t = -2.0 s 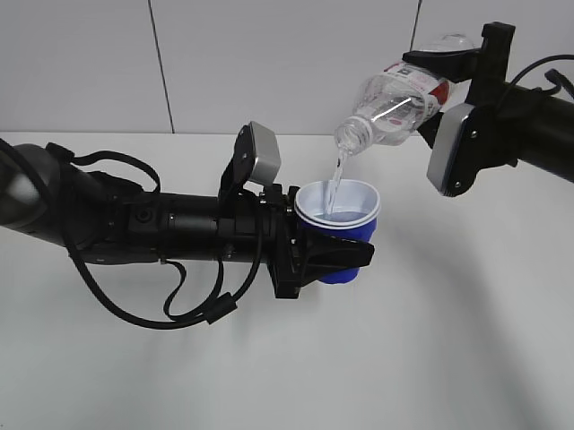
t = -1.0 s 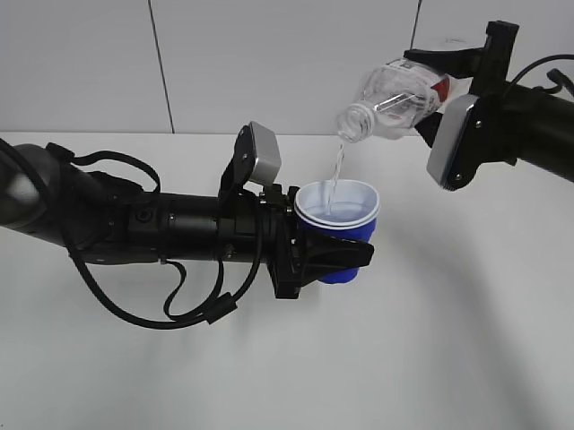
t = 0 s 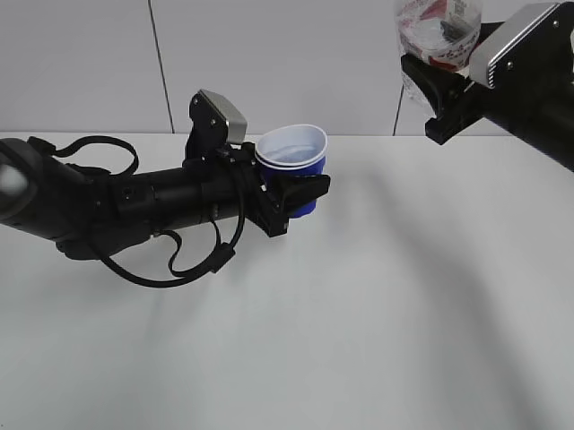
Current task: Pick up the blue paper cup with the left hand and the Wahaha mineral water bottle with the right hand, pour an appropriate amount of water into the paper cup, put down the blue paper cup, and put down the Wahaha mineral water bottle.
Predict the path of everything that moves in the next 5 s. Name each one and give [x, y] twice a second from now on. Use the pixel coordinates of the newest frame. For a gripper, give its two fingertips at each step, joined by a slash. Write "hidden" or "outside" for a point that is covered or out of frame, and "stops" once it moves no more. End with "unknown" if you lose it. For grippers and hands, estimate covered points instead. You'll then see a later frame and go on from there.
blue paper cup: [292, 170] [254, 153] [203, 167] [167, 175] [162, 197] [167, 207] [174, 206] [181, 204] stops
clear water bottle with red label: [436, 38] [447, 62] [446, 93] [444, 124] [442, 133] [440, 133] [438, 133] [437, 131] [437, 128] stops
robot's left gripper: [311, 167]/[330, 184] [269, 150]/[293, 162] [210, 165]/[238, 173] [163, 174]/[193, 179] [158, 202]/[186, 206] [167, 205]/[194, 209] [170, 206]/[196, 209] [182, 204]/[208, 206] [183, 204]/[209, 206] [180, 205]/[214, 208] [175, 214]/[210, 218]
robot's right gripper: [410, 58]/[444, 26] [419, 84]/[453, 58] [422, 101]/[455, 85] [418, 136]/[448, 127] [415, 144]/[446, 136] [413, 146]/[443, 136] [410, 148]/[440, 137] [409, 145]/[439, 134] [409, 145]/[439, 134] [407, 139]/[437, 127] [407, 139]/[437, 127]

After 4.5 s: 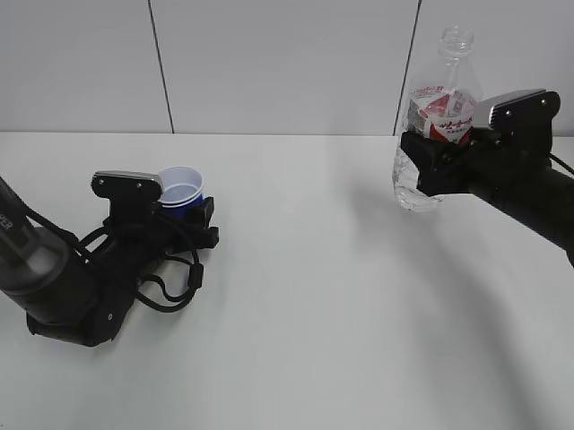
blue paper cup: [182, 204] [179, 205] [174, 206] stops
robot's left gripper: [180, 205]/[214, 208] [175, 213]/[211, 217] [167, 224]/[203, 229] [149, 218]/[187, 223] [113, 240]/[155, 250] [56, 225]/[103, 236] [15, 208]/[63, 216] outside outside stops

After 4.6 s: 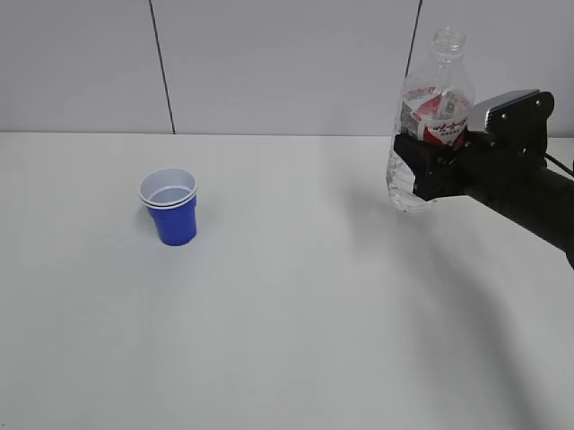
clear water bottle with red label: [430, 125] [434, 116] [432, 121] [424, 144] [420, 159] [422, 159] [419, 159] stops
robot's right gripper: [402, 141]/[431, 127] [407, 137]/[437, 125] [402, 137]/[431, 127] [393, 168]/[420, 160] [393, 173]/[420, 164] [396, 172]/[423, 165] [392, 173]/[419, 165] [393, 174]/[419, 165] [386, 177]/[425, 165] [388, 182]/[428, 168] [394, 202]/[435, 190]

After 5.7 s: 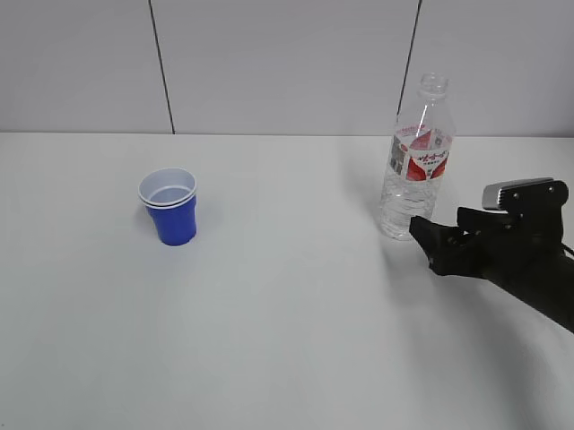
robot's right gripper: [413, 226]/[455, 216] [439, 180]/[484, 168] [508, 164]/[566, 146] outside outside stops

